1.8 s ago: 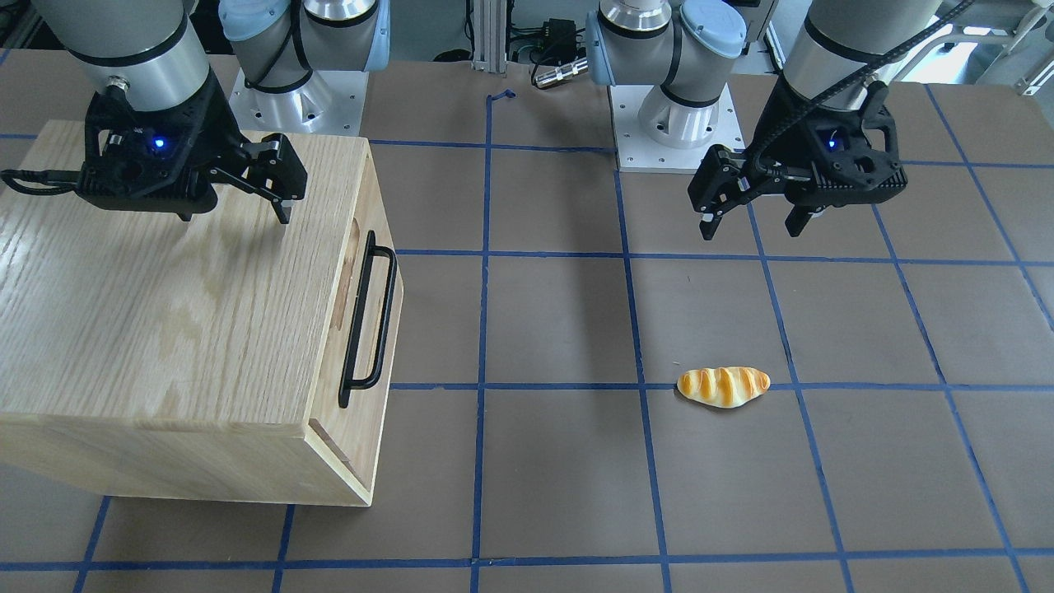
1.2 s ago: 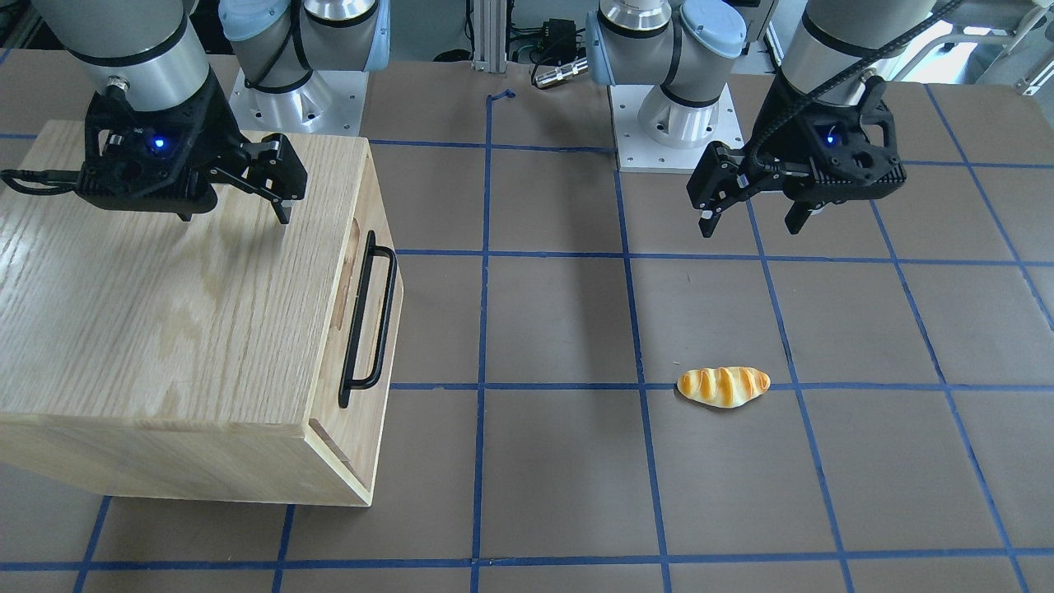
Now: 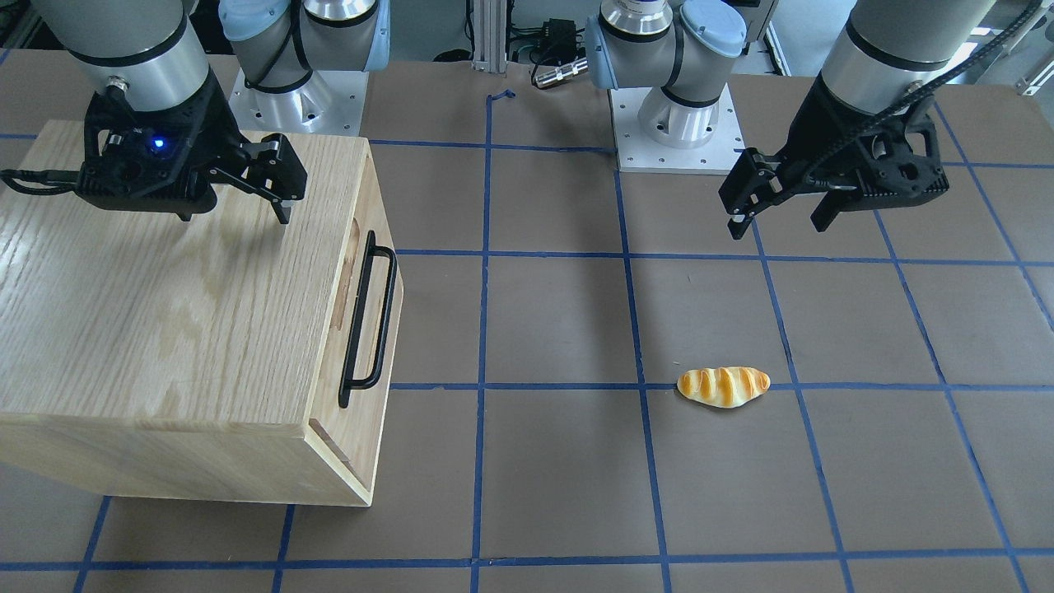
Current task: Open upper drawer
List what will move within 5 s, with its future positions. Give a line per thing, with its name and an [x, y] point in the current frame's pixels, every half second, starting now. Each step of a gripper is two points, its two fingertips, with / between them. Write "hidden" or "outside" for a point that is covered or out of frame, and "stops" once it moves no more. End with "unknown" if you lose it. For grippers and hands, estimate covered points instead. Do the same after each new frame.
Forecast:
wooden upper drawer with black handle: [201, 303] [201, 303] [201, 303] [201, 303] [201, 303] [201, 303] [201, 303] [201, 303] [203, 303] [210, 303] [225, 303]
robot's left gripper: [811, 226]/[734, 234] [765, 249]/[686, 253] [661, 290]/[584, 297] [568, 319]/[490, 322] [486, 321]/[407, 323] [456, 326]/[378, 328] [451, 329]/[373, 331] [444, 326]/[368, 328] [449, 332]/[373, 335] [461, 336]/[385, 340] [470, 336]/[394, 341]

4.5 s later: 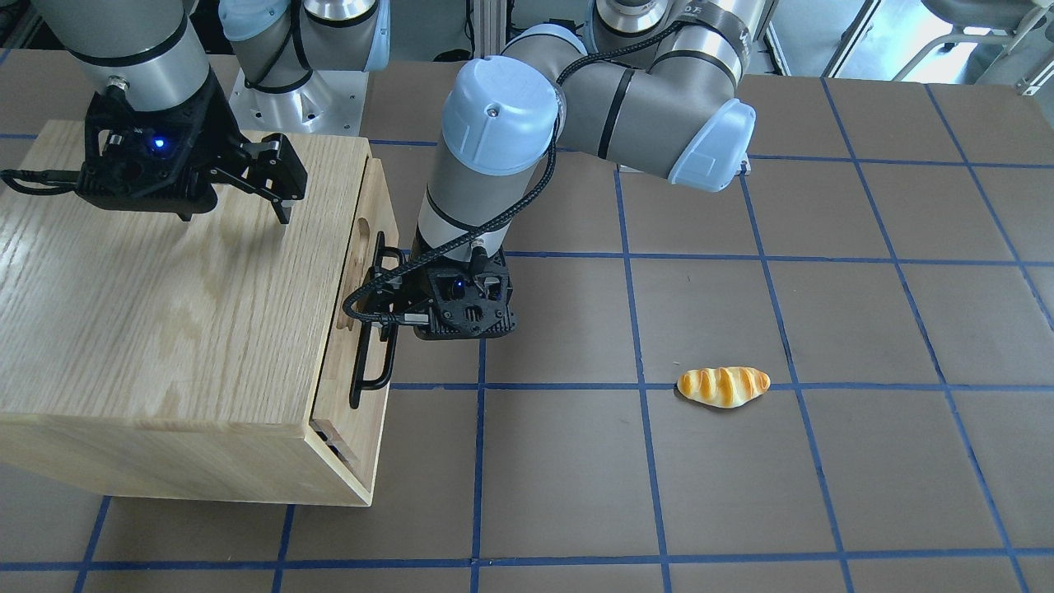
wooden upper drawer with black handle: [209, 303] [224, 303] [238, 303] [257, 303] [282, 303] [296, 303] [308, 303] [319, 303] [326, 303] stops
robot's left gripper: [460, 336]/[384, 340] [470, 336]/[393, 341] [485, 343]/[409, 350] [513, 349]/[438, 360] [532, 354]/[458, 367] [548, 359]/[474, 370] [560, 361]/[485, 372] [573, 362]/[499, 373] [578, 360]/[503, 369] stops

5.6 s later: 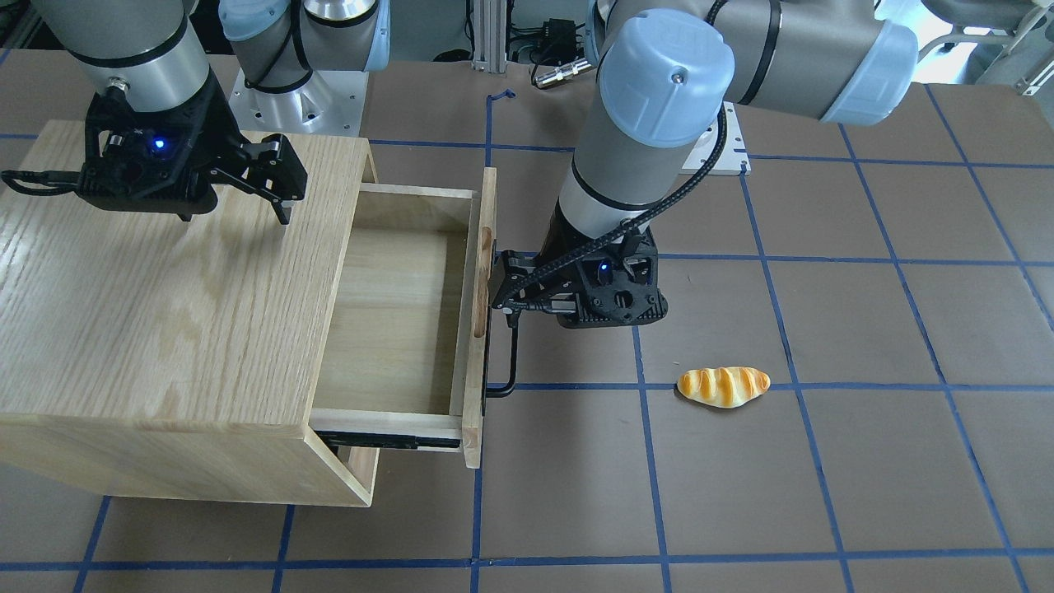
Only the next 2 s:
robot's left gripper: [589, 321]/[513, 327] [658, 296]/[580, 306] [787, 279]/[706, 287] [837, 243]/[756, 249] [837, 235]/[757, 241]

